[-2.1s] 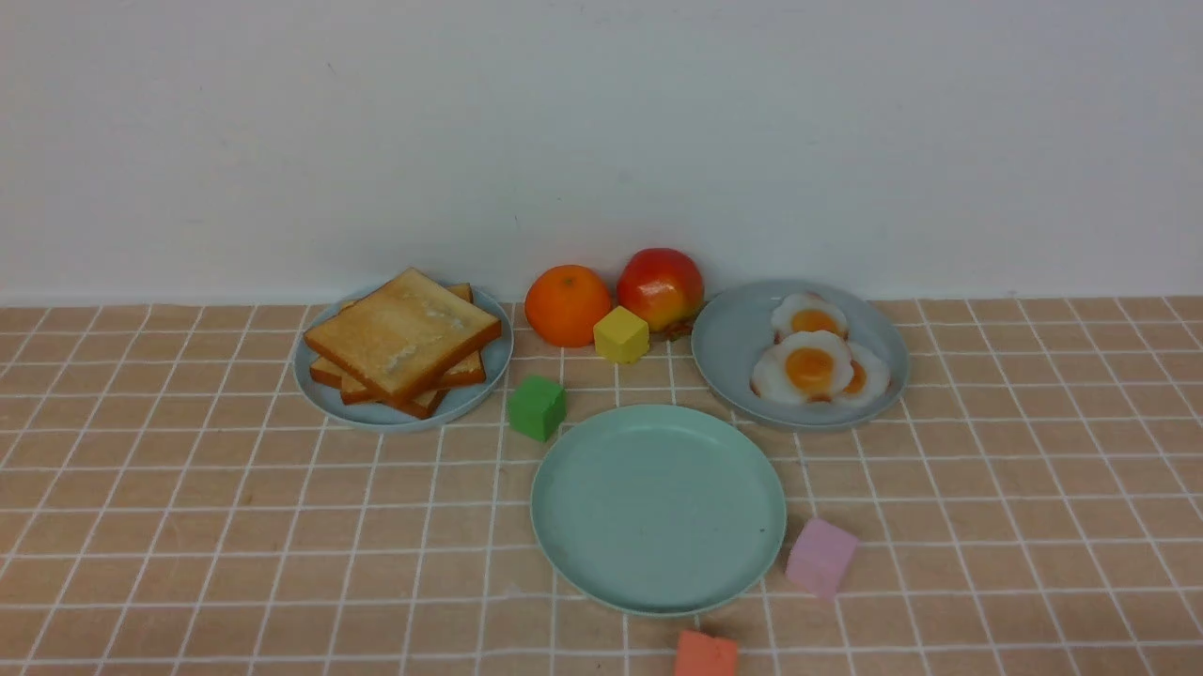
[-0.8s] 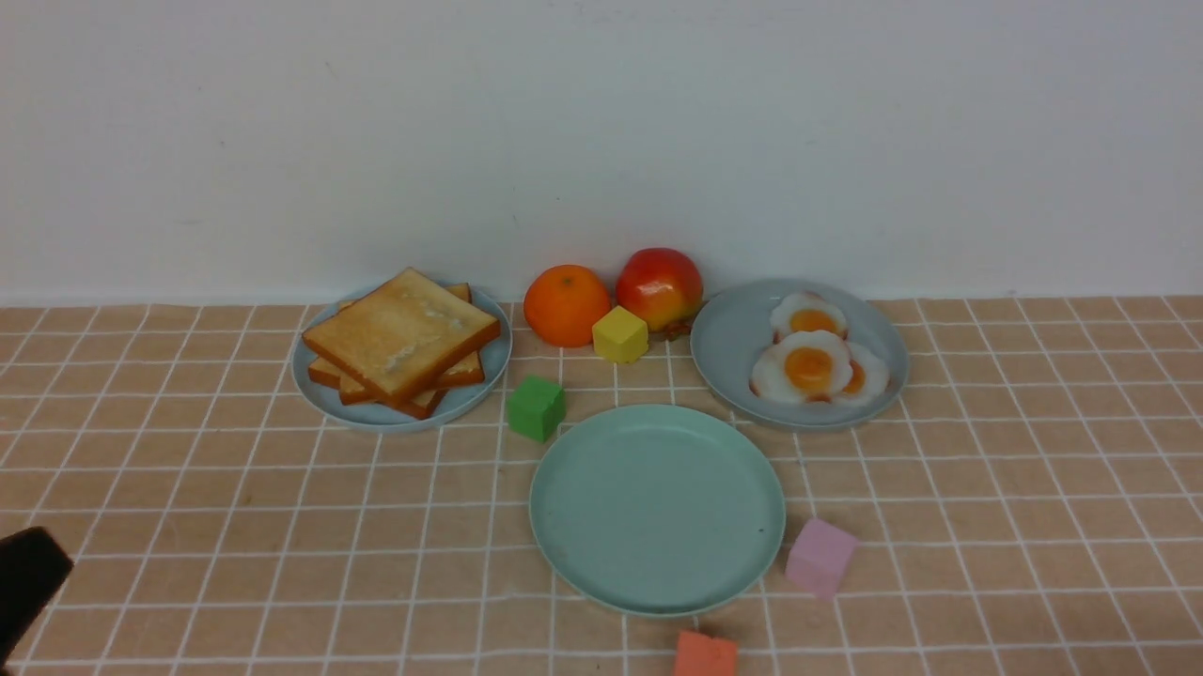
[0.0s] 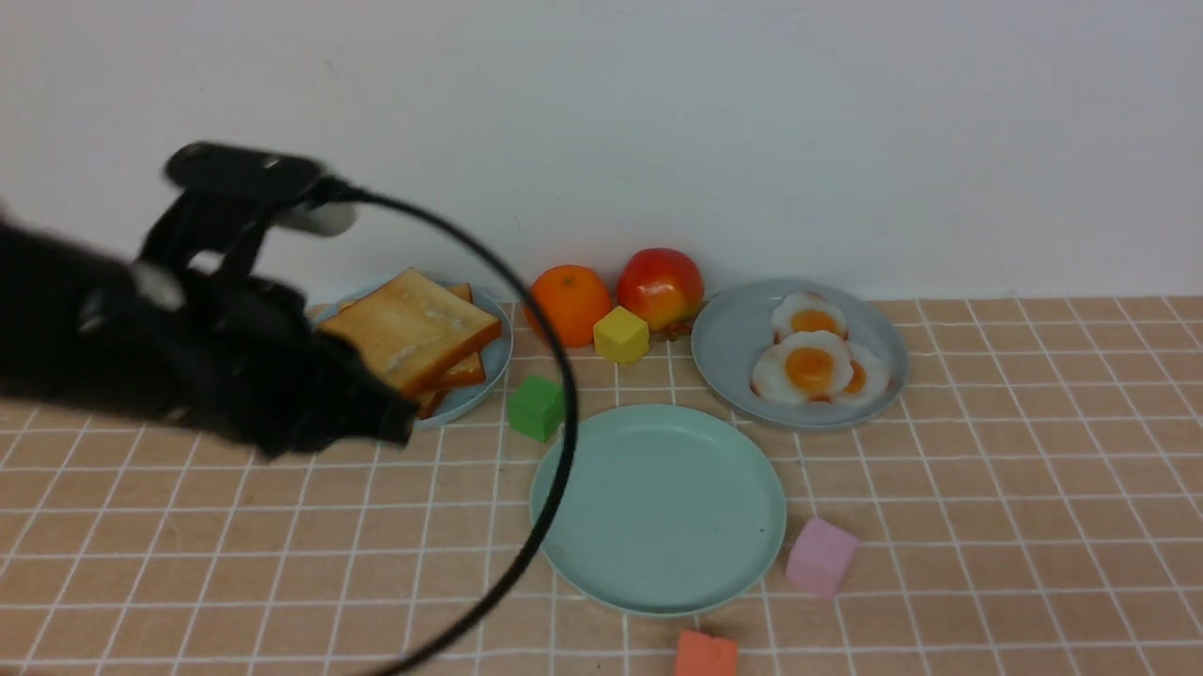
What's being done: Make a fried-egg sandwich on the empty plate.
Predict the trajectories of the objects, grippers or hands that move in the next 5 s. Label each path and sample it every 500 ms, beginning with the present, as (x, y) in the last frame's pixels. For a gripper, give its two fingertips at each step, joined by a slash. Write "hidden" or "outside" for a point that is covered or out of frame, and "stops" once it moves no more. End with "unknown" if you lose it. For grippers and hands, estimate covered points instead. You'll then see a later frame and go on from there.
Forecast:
slice of toast: (402, 336) (402, 336) (402, 336) (400, 336) (417, 347) (508, 404) (599, 460) (649, 515) stops
robot's left gripper: (386, 411)/(386, 411) (448, 341)/(467, 351) (441, 310)/(485, 341) (442, 329)/(475, 355) (446, 322)/(449, 325) (664, 410)/(668, 414) (700, 480)/(704, 485) (696, 488)/(725, 522) (736, 307)/(737, 308) (394, 476)/(394, 476) (339, 434)/(339, 434)
robot's right gripper: outside outside outside outside outside outside outside outside (1049, 549)/(1098, 548) (878, 380)/(916, 385) (821, 340)/(860, 348)

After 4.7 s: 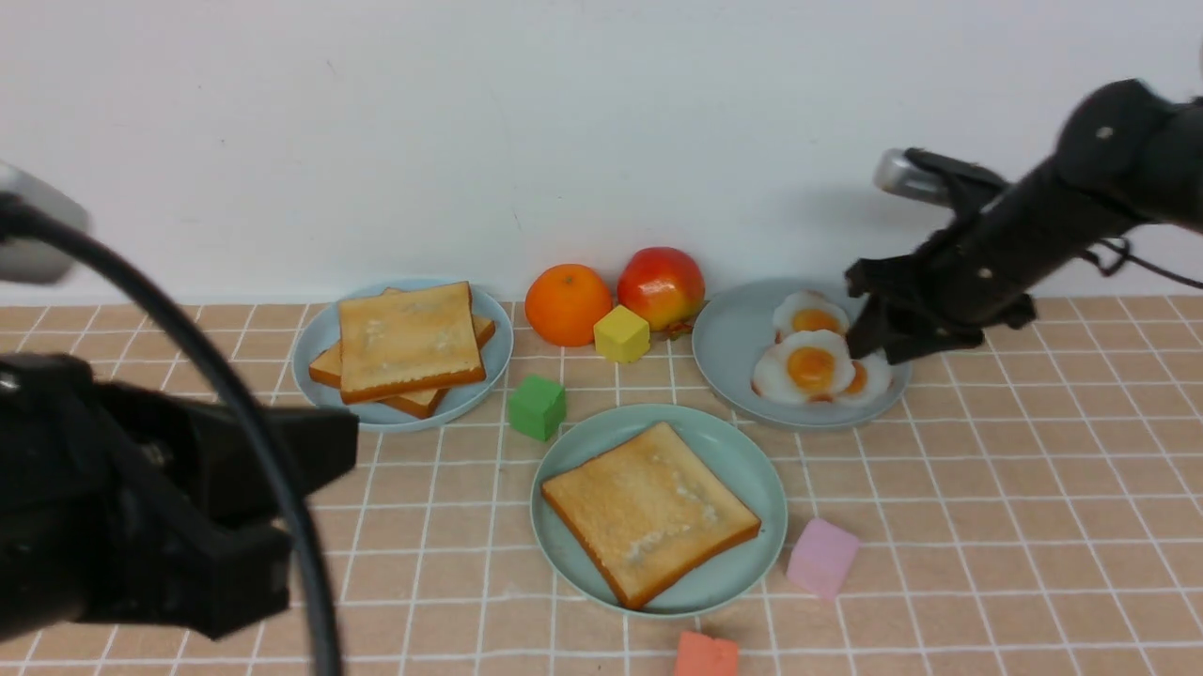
fried egg: (803, 368) (803, 368) (803, 368) (794, 364) (785, 360) (762, 380) (684, 443) (644, 492) (647, 509) stops
robot's left gripper: (343, 439)/(343, 439) (336, 432)/(336, 432) (346, 438)/(346, 438) (354, 442)/(354, 442) (361, 424)/(361, 424) (335, 407)/(335, 407) (327, 407)/(327, 407) (327, 406)/(328, 407) (487, 506)/(487, 506) (432, 377)/(432, 377) (401, 338)/(419, 366)
robot's right gripper: (848, 348)/(883, 354) (821, 328)/(861, 337) (819, 324)/(858, 332) (807, 336)/(845, 345) (806, 336)/(819, 339) (817, 271)/(826, 273) (681, 415)/(690, 417) (660, 453)/(695, 465) (918, 356)/(952, 355) (1116, 446)/(1118, 446) (1193, 471)/(1196, 470)

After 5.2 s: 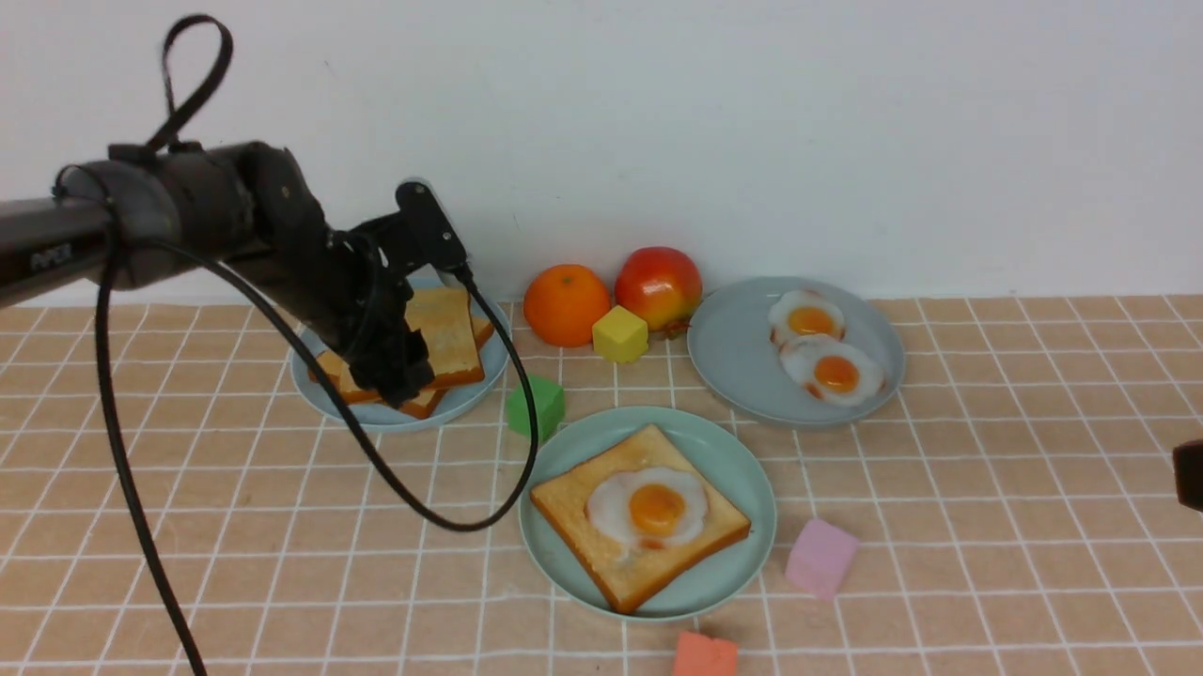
slice of toast: (410, 344) (410, 344) (480, 365) (611, 446) (643, 483) (657, 503) stops
robot's left gripper: (404, 339)/(423, 379) (416, 365)/(425, 385) (475, 292)/(485, 299) (664, 470)/(674, 481) (690, 505)/(698, 515) (693, 512)/(711, 533) (688, 483)/(723, 519) (540, 305)/(540, 305) (209, 606)/(209, 606) (177, 674)/(177, 674) outside
robot's right gripper: (1186, 470)/(1188, 469) (1163, 466)/(1167, 465) outside outside outside outside outside outside outside outside outside

